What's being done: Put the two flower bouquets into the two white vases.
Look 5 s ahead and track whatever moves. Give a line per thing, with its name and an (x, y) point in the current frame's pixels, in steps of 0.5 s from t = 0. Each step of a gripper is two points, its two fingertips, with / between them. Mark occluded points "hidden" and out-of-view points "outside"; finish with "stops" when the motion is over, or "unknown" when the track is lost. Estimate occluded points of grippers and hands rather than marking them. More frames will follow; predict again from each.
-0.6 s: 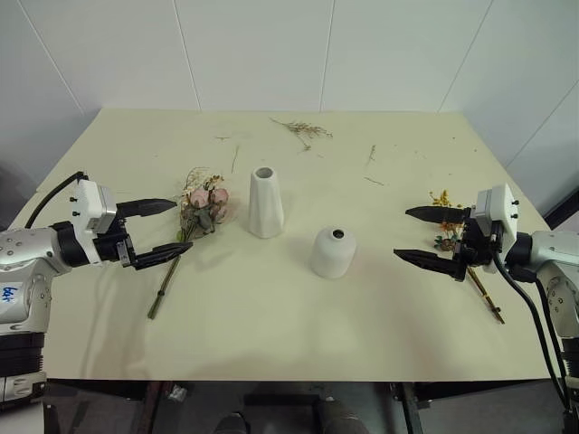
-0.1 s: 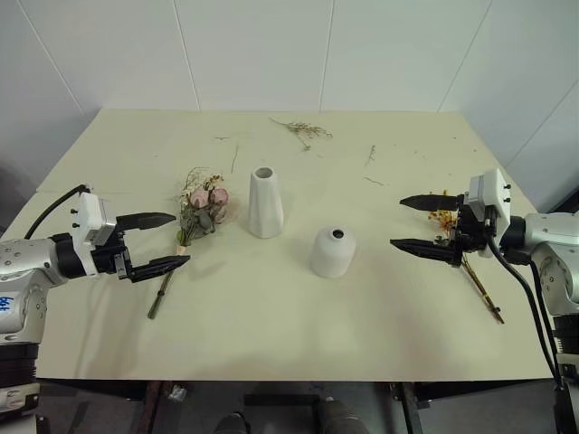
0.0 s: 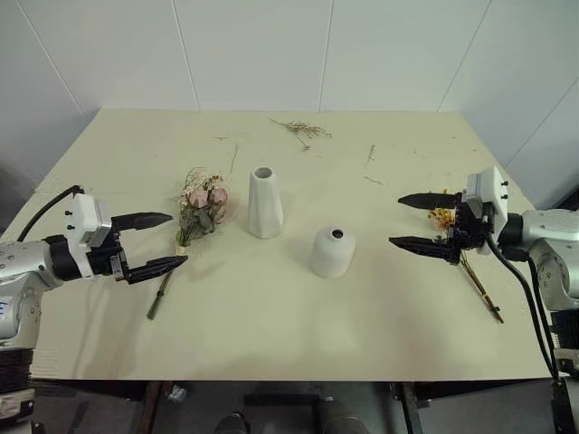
yellow flower bouquet: (457, 242) (454, 241) (451, 239) (448, 222) (434, 144) (419, 65) (374, 106) (368, 129) (371, 151) (373, 175) (372, 175)
left gripper: (173, 218)/(188, 258) (186, 221)/(198, 262) (198, 224)/(208, 267) (198, 221)/(209, 264) (193, 203)/(204, 245) (187, 184)/(199, 227) (194, 182)/(205, 225) (192, 182)/(204, 225) (191, 177)/(205, 220) (190, 191)/(200, 225) (189, 239)/(188, 249)
right gripper: (397, 201)/(388, 239) (426, 230)/(418, 254) (454, 260)/(448, 269) (457, 255)/(453, 258) (415, 199)/(410, 203) (373, 144)/(367, 148) (341, 181)/(336, 184) (337, 197)/(332, 201) (346, 204)/(335, 217) (367, 207)/(350, 236) (395, 202)/(382, 239)

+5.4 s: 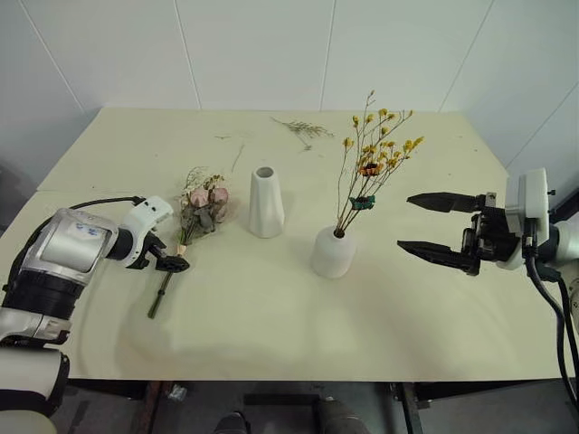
pink rose bouquet: (193, 227) (193, 226) (192, 226) (187, 132) (182, 37) (236, 24) (240, 33) (247, 43) (256, 50) (258, 58) (259, 63)
left gripper: (190, 266)/(183, 261) (186, 264)/(183, 259) (175, 255)/(172, 250) (196, 167)/(191, 164) (216, 78)/(210, 77) (269, 73)/(262, 72) (270, 83)/(265, 81) (275, 96)/(269, 95) (282, 109)/(277, 108) (283, 120)/(277, 118) (283, 127)/(278, 125)
right gripper: (406, 200)/(396, 242) (395, 209)/(385, 252) (392, 212)/(383, 258) (397, 209)/(388, 254) (403, 206)/(393, 249) (403, 212)/(390, 254) (406, 213)/(391, 256) stops

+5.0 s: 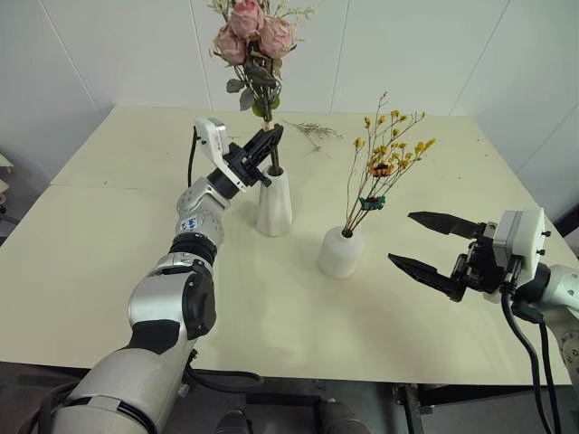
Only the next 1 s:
pink rose bouquet: (259, 63) (257, 116) (253, 119)
left gripper: (283, 127)/(278, 125) (258, 144)/(289, 165) (233, 160)/(248, 195)

